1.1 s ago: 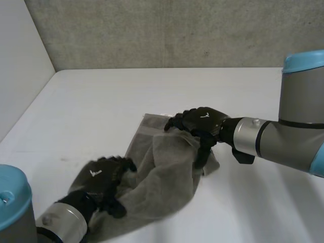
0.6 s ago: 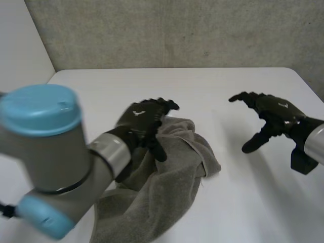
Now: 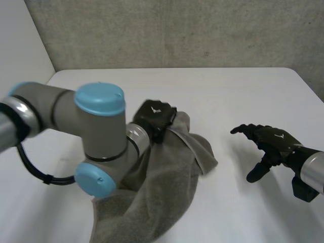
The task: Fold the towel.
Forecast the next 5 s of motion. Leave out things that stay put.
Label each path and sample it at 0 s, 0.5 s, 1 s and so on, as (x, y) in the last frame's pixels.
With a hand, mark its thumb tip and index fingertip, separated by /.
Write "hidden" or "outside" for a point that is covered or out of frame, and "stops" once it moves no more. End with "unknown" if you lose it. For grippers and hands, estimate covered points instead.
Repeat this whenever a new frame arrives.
gray towel: (153, 177) (126, 172) (124, 112) (138, 110) (150, 155) (155, 163) (155, 163) (155, 157) (188, 139) (190, 140) (199, 114)
left robot hand: (163, 136)/(173, 121) (109, 134)/(117, 112) (82, 82)/(88, 55) (101, 115)/(108, 86) (114, 178)/(123, 135) (90, 155)/(95, 99) (79, 149)/(76, 98) (86, 156)/(86, 104) (139, 207)/(157, 156) (146, 194)/(157, 172) (121, 132)/(127, 119)
right robot hand: (249, 180)/(231, 132) (179, 162)/(165, 118) (168, 78)/(162, 51) (187, 97)/(179, 82) (202, 168)/(182, 143) (196, 171)/(167, 132) (145, 177)/(117, 139) (153, 127)/(147, 110) (222, 99)/(217, 85) (234, 109)/(230, 95) (242, 87)/(237, 73)

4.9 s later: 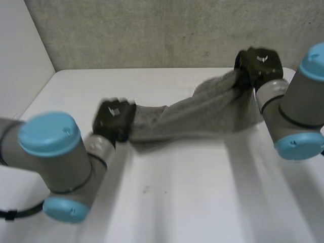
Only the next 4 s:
gray towel: (199, 112) (195, 121) (184, 146) (192, 145) (192, 146) (192, 147) (192, 146) (192, 144) (182, 88)
left robot hand: (127, 137)/(133, 125) (98, 112)/(102, 95) (120, 145)/(120, 128) (117, 137)/(113, 96) (117, 148)/(126, 112) (124, 153)/(138, 120) (125, 156)/(139, 126) (124, 146)/(132, 130) (95, 62)/(99, 53)
right robot hand: (240, 85)/(236, 72) (250, 95)/(237, 79) (224, 120)/(210, 94) (249, 123)/(233, 82) (268, 156)/(251, 117) (264, 165)/(253, 131) (266, 143)/(259, 131) (275, 128)/(271, 121) outside

